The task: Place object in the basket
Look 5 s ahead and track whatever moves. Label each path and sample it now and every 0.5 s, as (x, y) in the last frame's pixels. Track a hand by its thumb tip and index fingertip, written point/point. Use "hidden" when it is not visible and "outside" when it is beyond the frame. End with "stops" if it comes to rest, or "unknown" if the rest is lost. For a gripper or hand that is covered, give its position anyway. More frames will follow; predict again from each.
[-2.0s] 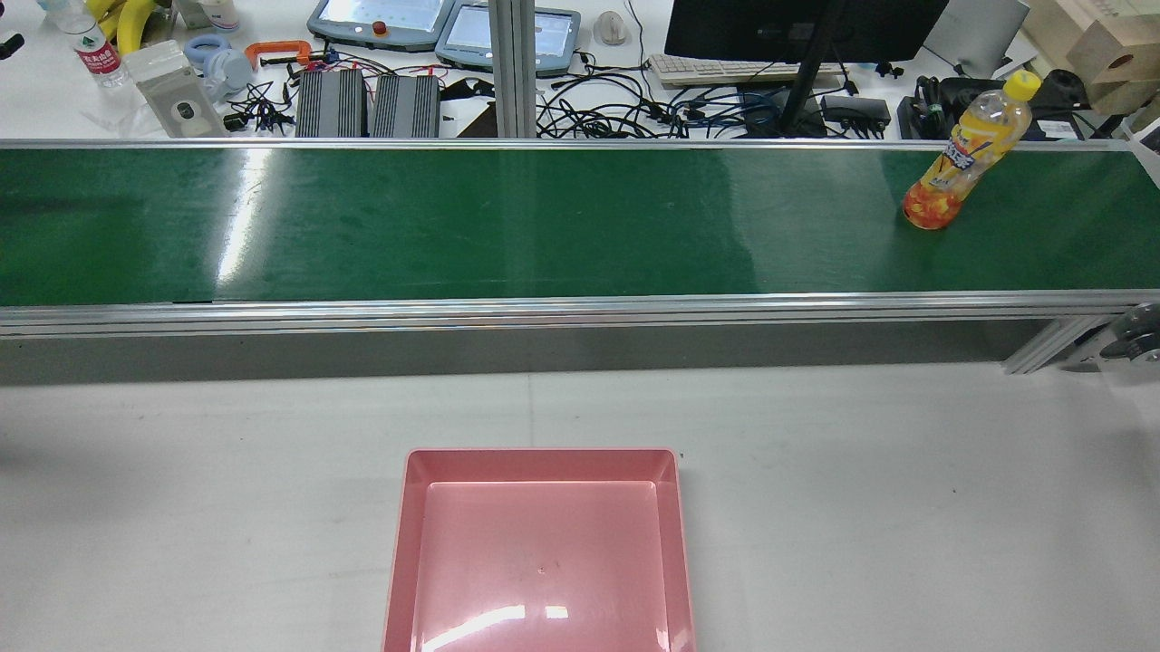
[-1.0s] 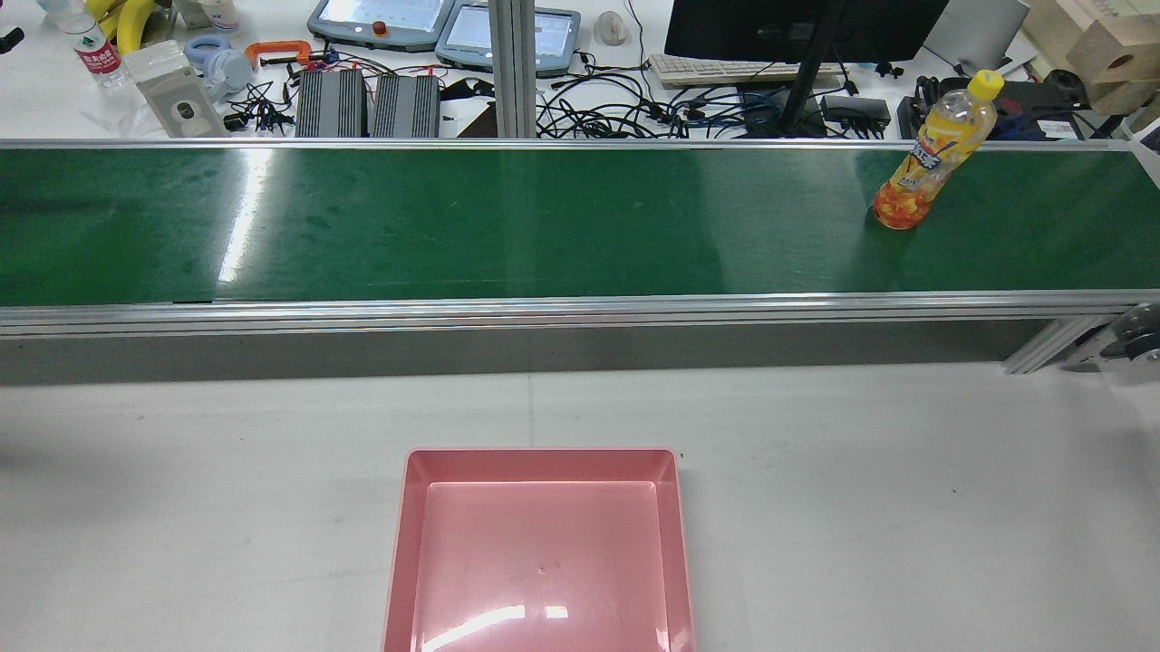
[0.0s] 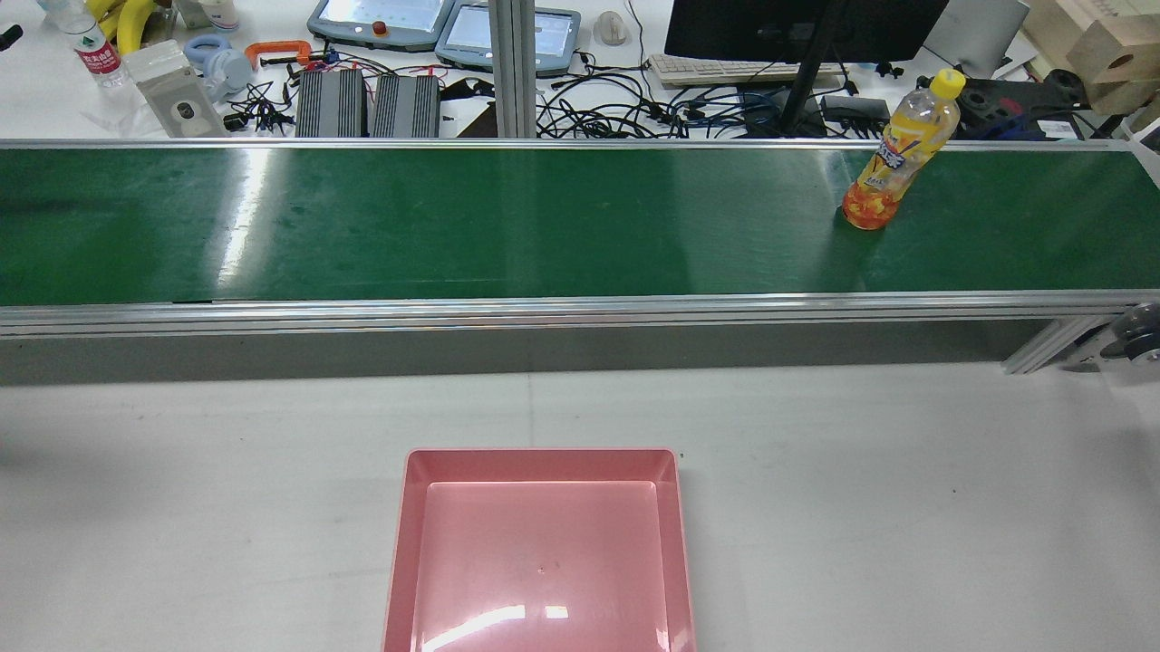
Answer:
yellow-capped juice bottle: (903, 150) (884, 150) (867, 150) (851, 150) (833, 149) (815, 149) (795, 149) (779, 149) (759, 149) (743, 149) (724, 149)
robot's left hand: outside outside outside outside outside outside (1, 50) (8, 56) (27, 72) (29, 78) (25, 66)

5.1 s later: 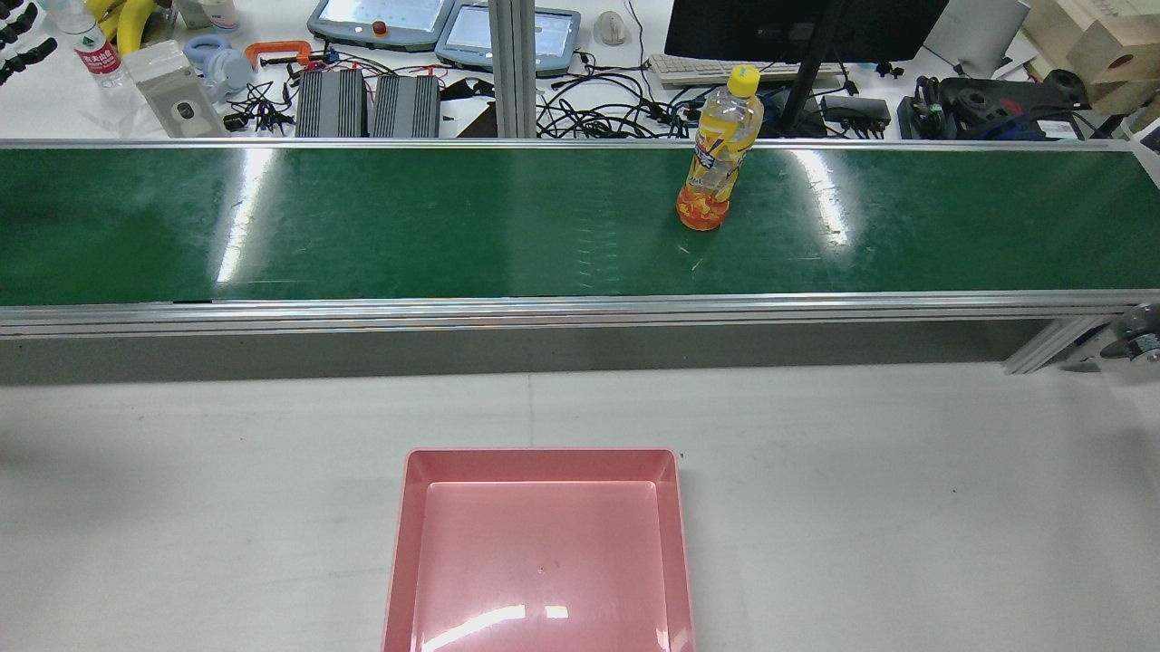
yellow-capped juice bottle: (720, 149) (701, 149) (683, 149) (664, 149) (645, 149) (626, 149) (608, 149) (589, 149) (569, 149) (552, 148) (537, 147)

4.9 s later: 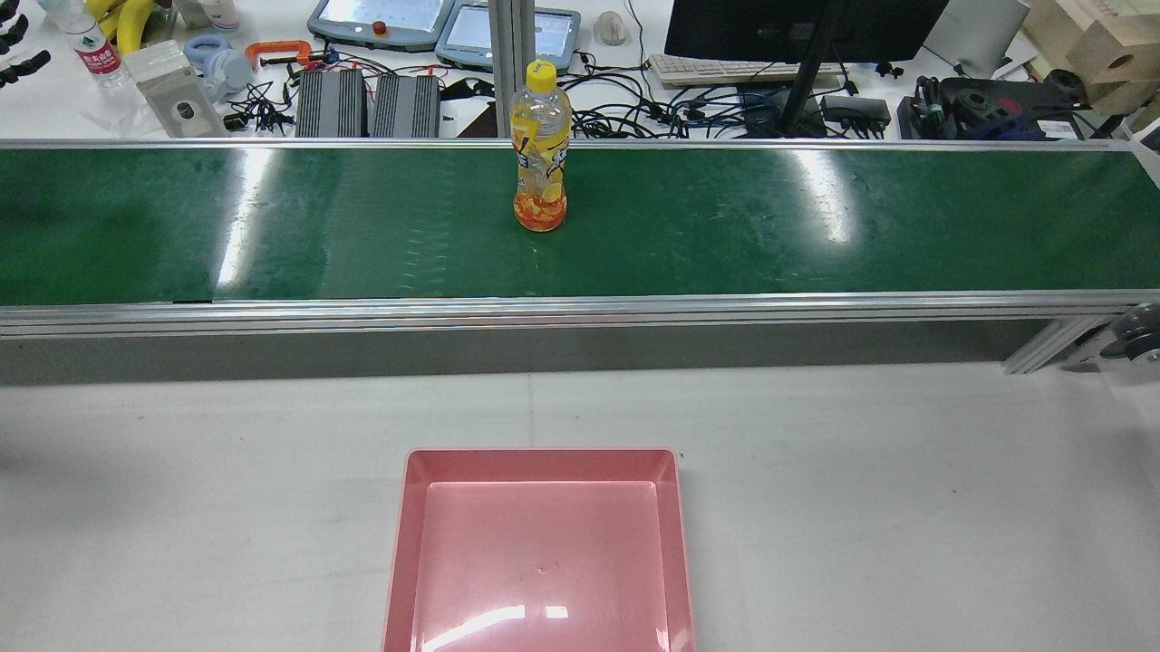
yellow-capped juice bottle: (540, 147) (527, 147) (502, 147) (485, 147) (458, 147) (442, 147) (426, 147) (408, 147) (389, 147) (368, 147) (352, 148)
left robot hand: outside outside outside outside (191, 128)/(214, 0) (236, 137)/(248, 6) (273, 164)/(269, 29) (287, 170)/(274, 31) (293, 170)/(274, 27) (311, 186)/(294, 43) (342, 198)/(335, 74)

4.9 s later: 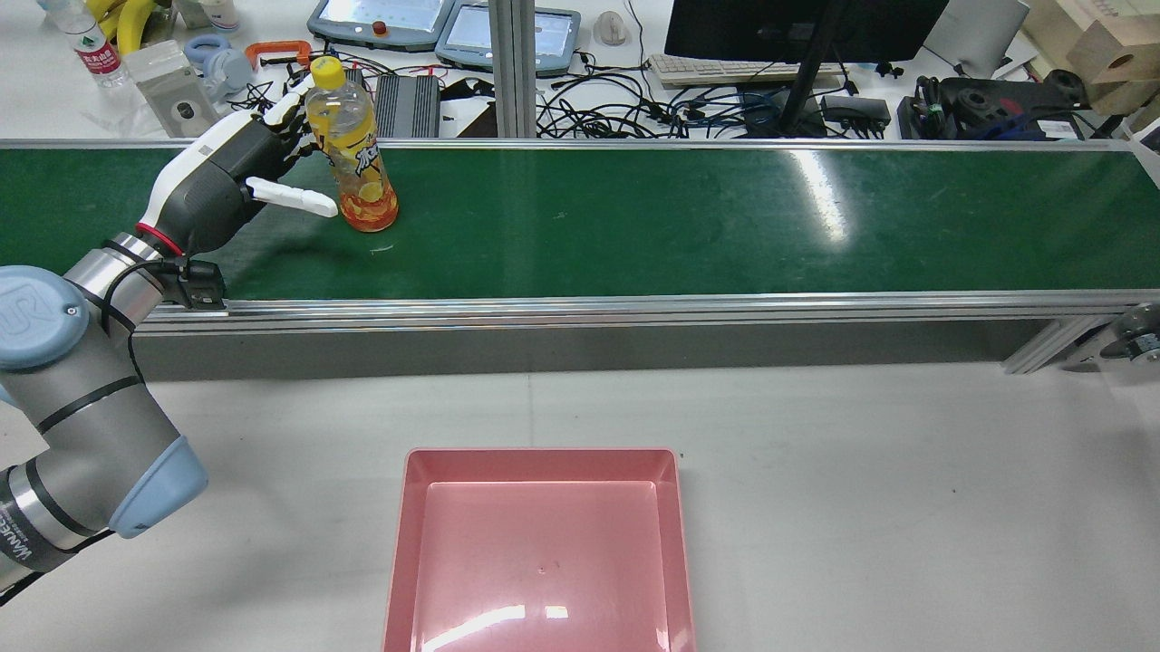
yellow-capped juice bottle: (352, 147) (353, 150) (355, 154) (358, 146) (368, 150) (431, 254) (508, 389) (554, 469) (618, 487) stops
left robot hand: (335, 210)/(324, 71) (362, 163)/(368, 82) (388, 116)/(411, 94) (393, 103)/(411, 78) (407, 105)/(423, 84) (481, 225)/(505, 197) (568, 383)/(604, 329) (617, 474)/(663, 396) (622, 581)/(674, 368) stops

